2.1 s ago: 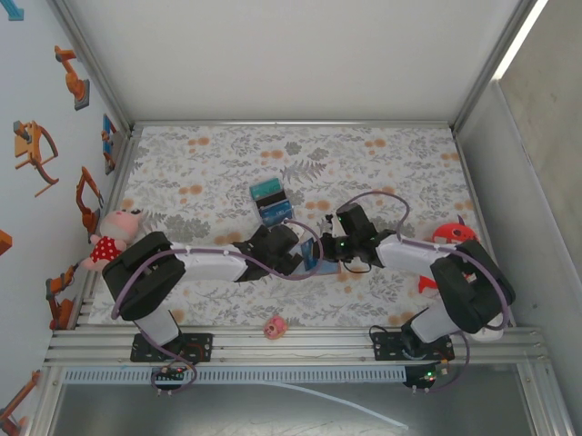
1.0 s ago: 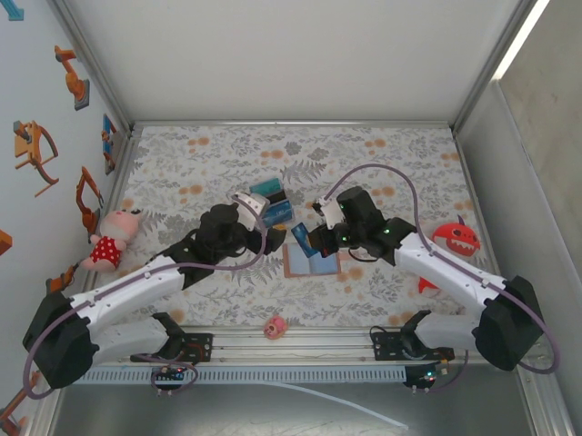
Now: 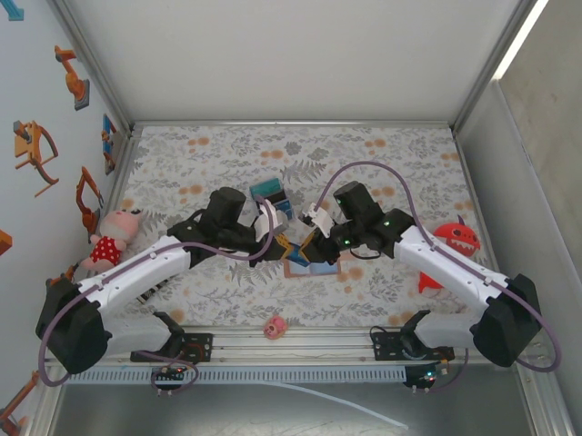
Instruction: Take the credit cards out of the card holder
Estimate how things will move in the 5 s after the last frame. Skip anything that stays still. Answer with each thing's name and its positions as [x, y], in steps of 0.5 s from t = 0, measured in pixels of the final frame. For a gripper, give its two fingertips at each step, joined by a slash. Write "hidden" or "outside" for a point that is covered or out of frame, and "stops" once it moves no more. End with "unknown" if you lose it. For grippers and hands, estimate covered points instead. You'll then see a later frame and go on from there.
blue VIP credit card: [295, 253] [288, 240] [288, 227] [291, 228] [291, 230] [289, 236] [286, 241] [278, 220] [274, 209] stops
robot's left gripper: [291, 250]/[291, 250] [279, 239]/[279, 239] [277, 227]/[277, 227] [278, 228]/[278, 228] [274, 222]/[280, 234] [278, 216]/[283, 233] [286, 237]/[286, 237] [278, 218]/[278, 218] [276, 204]/[276, 204] stops
robot's right gripper: [300, 253]/[301, 250] [305, 246]/[313, 237] [297, 240]/[302, 232] [295, 234]/[297, 231] [298, 236]/[298, 236] [293, 244]/[293, 244] [293, 247]/[293, 247] [301, 243]/[309, 233] [322, 229]/[338, 222] [326, 226]/[342, 220] [326, 226]/[342, 219]

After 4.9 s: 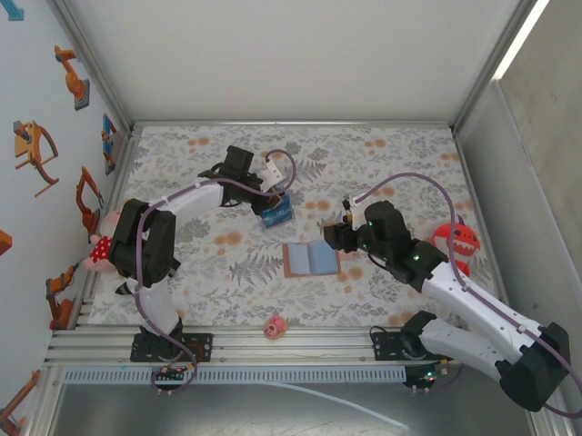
robot's left gripper: [280, 200]/[280, 201] [276, 198]/[279, 203] [266, 189]/[271, 198] [207, 192]/[238, 208] [157, 207]/[192, 207] [153, 206]/[186, 204] [167, 208]/[198, 209] [161, 203]/[192, 202] stops
robot's right gripper: [326, 226]/[342, 220] [326, 226]/[343, 219] [334, 219]/[355, 214] [353, 216]/[389, 213] [386, 211]/[422, 215] [396, 207]/[431, 212] [400, 205]/[435, 212] [403, 205]/[436, 211] [397, 205]/[428, 210] [394, 200]/[424, 204] [391, 202]/[421, 205]

